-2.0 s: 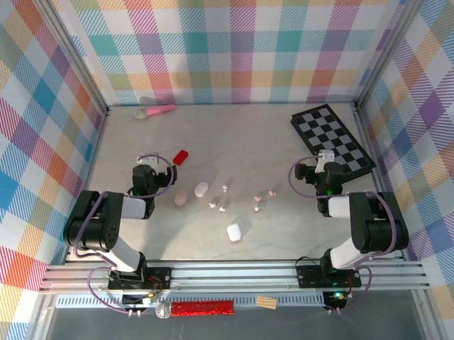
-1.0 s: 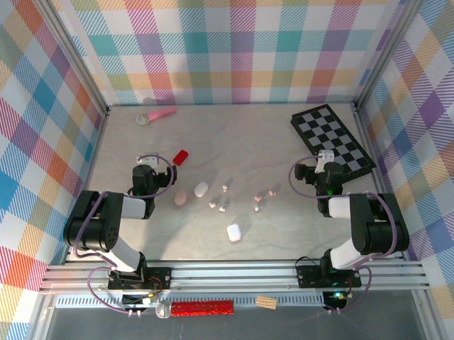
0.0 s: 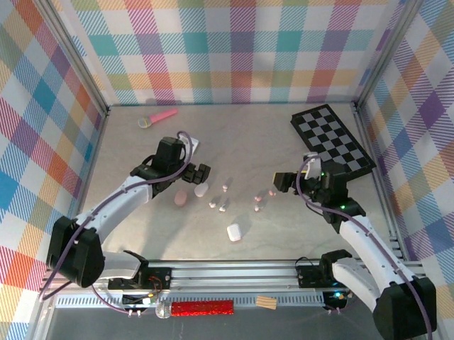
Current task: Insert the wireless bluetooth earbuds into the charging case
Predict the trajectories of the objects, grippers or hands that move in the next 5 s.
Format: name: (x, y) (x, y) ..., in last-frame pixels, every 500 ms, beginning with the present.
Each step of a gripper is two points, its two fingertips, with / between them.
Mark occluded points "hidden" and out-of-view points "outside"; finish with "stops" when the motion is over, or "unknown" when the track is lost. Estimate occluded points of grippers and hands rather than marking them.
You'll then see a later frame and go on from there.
white oval charging case: (201, 189) hidden hidden hidden hidden (231, 184) (231, 184) (232, 185) (241, 167) (244, 158) (245, 154)
robot's left gripper: (182, 158)/(205, 168) (190, 184)/(205, 195) (195, 189)/(207, 197) (198, 190)/(205, 196) (215, 181)/(221, 188) (227, 183)/(231, 192) (230, 185)/(233, 194) (230, 182)/(235, 196) (229, 160)/(243, 183) (231, 150)/(245, 174) (240, 150)/(248, 170)
robot's right gripper: (275, 174)/(294, 173) (255, 186)/(273, 184) (252, 186)/(270, 183) (254, 183)/(273, 183) (244, 181)/(258, 186) (239, 183)/(246, 187) (233, 185)/(237, 188) (234, 186)/(237, 188) (247, 164)/(248, 167) (250, 157)/(250, 160) (252, 154)/(251, 157)

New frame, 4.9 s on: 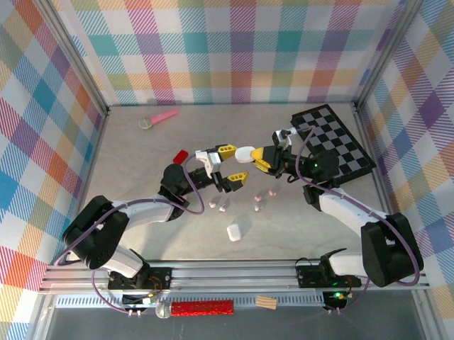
white oval charging case: (245, 154) (245, 154) (245, 156) (245, 158) (244, 169) (243, 172) (242, 170) (241, 168) (239, 168) (226, 157) (216, 149)
robot's left gripper: (239, 151)/(247, 171) (244, 151)/(249, 168) (245, 153)/(248, 165) (244, 155)/(247, 166) (242, 168)/(243, 179) (242, 171)/(243, 181) (241, 169)/(243, 179) (240, 170)/(242, 180) (239, 170)/(241, 181) (224, 158)/(227, 168) (215, 153)/(219, 161)
robot's right gripper: (252, 154)/(251, 157) (252, 154)/(251, 157) (252, 156)/(251, 159) (255, 156)/(255, 164) (257, 176)/(272, 158) (250, 181)/(263, 157) (250, 174)/(265, 150) (249, 163)/(267, 142) (250, 160)/(268, 140) (259, 171)/(277, 166) (241, 188)/(252, 191)

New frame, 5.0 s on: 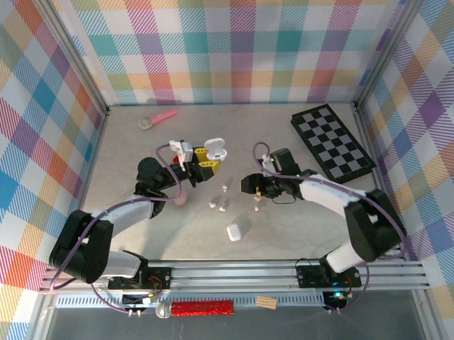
white oval charging case: (216, 149) (211, 153) (212, 154) (211, 155) (211, 155) (210, 156) stops
white earbud: (225, 188) (225, 188) (225, 188) (221, 189) (219, 190) (219, 191) (234, 191) hidden hidden (240, 188) (240, 188)
robot's left gripper: (215, 153)/(219, 161) (211, 156)/(214, 165) (211, 157)/(215, 166) (210, 157)/(214, 167) (210, 157)/(214, 167) (209, 158)/(213, 167) stops
robot's right gripper: (241, 188)/(253, 191) (223, 182)/(233, 186) (218, 182)/(227, 186) (218, 185)/(224, 187) (216, 188)/(222, 190) (218, 189)/(222, 190) (232, 189)/(236, 189) (247, 189)/(251, 189) (240, 189)/(248, 189) (237, 186)/(245, 187) (237, 185)/(244, 186)

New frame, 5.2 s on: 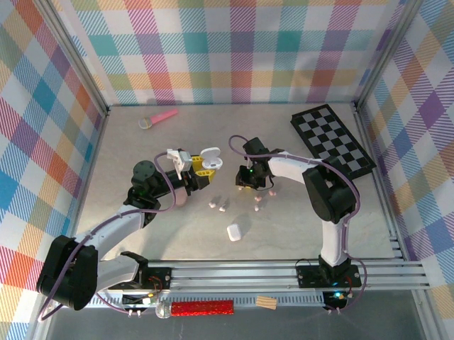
white oval charging case: (211, 159) (211, 159) (211, 157) (210, 157) (215, 160) (219, 164) (223, 167) (223, 167) (223, 167) (224, 166) (223, 161)
white earbud: (240, 188) (241, 187) hidden hidden hidden hidden hidden hidden hidden hidden (227, 164)
robot's left gripper: (210, 161)/(214, 170) (210, 161)/(214, 170) (209, 160)/(214, 169) (209, 160)/(214, 168) (208, 161)/(213, 170) (216, 165)/(220, 174) (221, 169)/(225, 178) (223, 170)/(227, 179) (223, 170)/(227, 179) (224, 167)/(227, 177) (221, 162)/(225, 172)
robot's right gripper: (238, 185)/(243, 186) (242, 183)/(246, 184) (255, 182)/(259, 182) (264, 172)/(268, 171) (266, 171)/(270, 170) (256, 162)/(260, 161) (239, 164)/(243, 161) (230, 167)/(233, 164) (228, 169)/(232, 165) (227, 167)/(235, 160) (251, 157)/(263, 153)

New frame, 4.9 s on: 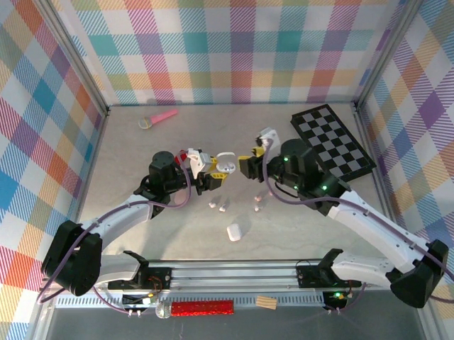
white oval charging case: (226, 164) (211, 148) (203, 137) (201, 133) (201, 133) (203, 135) (205, 137) (207, 139) (218, 150) (221, 158) (221, 159)
white earbud: (230, 167) (216, 152) (208, 140) (206, 137) (206, 137) (208, 138) (210, 140) (212, 142) (222, 150) hidden hidden
white earbud: (212, 205) (212, 205) hidden hidden hidden hidden hidden hidden (235, 164) hidden hidden
white stemmed earbud: (222, 208) (222, 208) hidden hidden hidden hidden hidden (230, 203) stops
robot's left gripper: (223, 165)/(227, 174) (209, 151)/(214, 160) (199, 139)/(206, 146) (198, 136)/(205, 144) (198, 136)/(205, 144) (198, 136)/(205, 144) (198, 136)/(205, 144) (205, 141)/(211, 150) (216, 151)/(221, 160) (221, 158)/(226, 167) (221, 157)/(226, 166)
robot's right gripper: (240, 158)/(252, 151) (242, 178)/(253, 179) (213, 207)/(221, 211) (206, 207)/(214, 213) (209, 201)/(216, 206) (210, 202)/(214, 205) (209, 201)/(212, 203) (228, 184)/(231, 185) (236, 160)/(239, 161) (223, 160)/(226, 160) (224, 159)/(227, 159)

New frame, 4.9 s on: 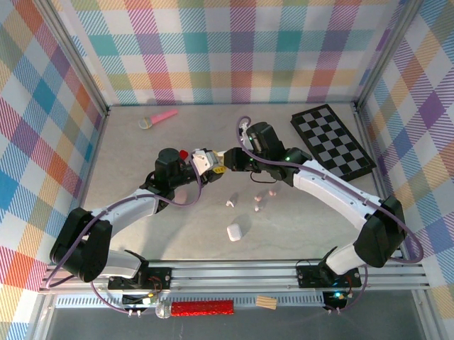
white oval charging case: (221, 159) (221, 158) (221, 157) (223, 155) (226, 152) (225, 147) (226, 147) (229, 150) (236, 155) stops
robot's left gripper: (221, 157)/(226, 167) (222, 157)/(227, 167) (222, 157)/(227, 167) (224, 154)/(229, 164) (222, 150)/(227, 159) (223, 146)/(228, 155) (223, 145)/(228, 155) (213, 147)/(226, 168) (200, 162)/(219, 176) (180, 171)/(205, 178) (165, 182)/(188, 186)
robot's right gripper: (225, 159)/(228, 160) (223, 160)/(227, 160) (221, 160)/(227, 160) (227, 153)/(236, 154) (232, 153)/(247, 152) (229, 145)/(237, 152) (226, 146)/(228, 148) (243, 153)/(246, 156) (240, 156)/(243, 159) (232, 151)/(240, 156) (239, 146)/(253, 154)

